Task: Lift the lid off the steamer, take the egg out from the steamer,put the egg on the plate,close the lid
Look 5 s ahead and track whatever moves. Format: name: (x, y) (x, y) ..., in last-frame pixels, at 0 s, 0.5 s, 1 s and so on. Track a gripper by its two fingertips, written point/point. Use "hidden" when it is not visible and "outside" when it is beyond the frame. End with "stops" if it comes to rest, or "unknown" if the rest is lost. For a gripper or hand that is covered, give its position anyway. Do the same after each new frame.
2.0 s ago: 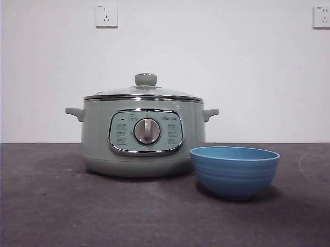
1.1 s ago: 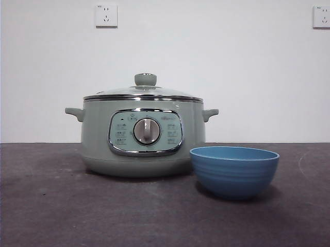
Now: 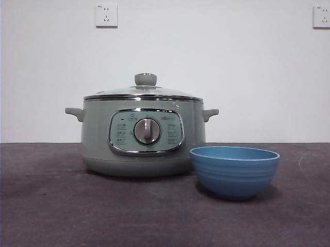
glass lid with knob: (143, 90) (143, 90) (143, 90) (143, 90) (143, 90) (143, 90) (143, 90) (143, 89) (139, 75) (120, 18) hidden
left gripper: outside outside outside outside (121, 54)/(151, 41) (130, 72)/(160, 63) (137, 85)/(163, 82) (143, 85)/(159, 84) (141, 82)/(158, 80) outside outside

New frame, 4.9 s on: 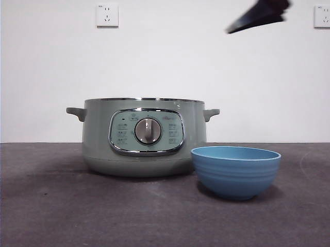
brown egg: hidden hidden hidden hidden hidden hidden (248, 20) (237, 90) (229, 145) (228, 165) hidden
right gripper: (202, 0)/(227, 32) (146, 60)/(180, 78) (121, 102)/(159, 113) (122, 129)/(153, 135) (126, 122)/(150, 126) outside (226, 26)/(251, 38) (216, 96)/(241, 101) (207, 152)/(232, 154) (207, 173)/(233, 175) (208, 178)/(240, 181)

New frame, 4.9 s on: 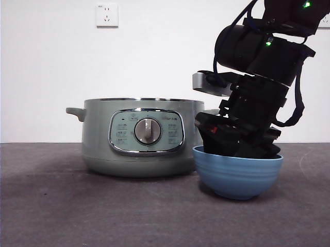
glass lid with knob: hidden hidden (99, 9) (136, 44) (144, 69) (145, 85) (144, 88) stops
left gripper: outside outside outside (135, 29)/(153, 27) (143, 60)/(160, 58) (144, 77)/(161, 76) (144, 81)/(161, 79) (143, 85)/(160, 84) (140, 86)/(164, 85) (136, 81)/(164, 79) (129, 58)/(158, 51)

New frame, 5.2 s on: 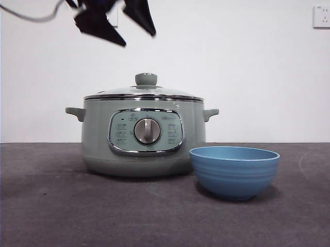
left gripper: (125, 46)/(155, 35) (102, 2)/(131, 0) outside outside outside outside outside outside outside outside outside

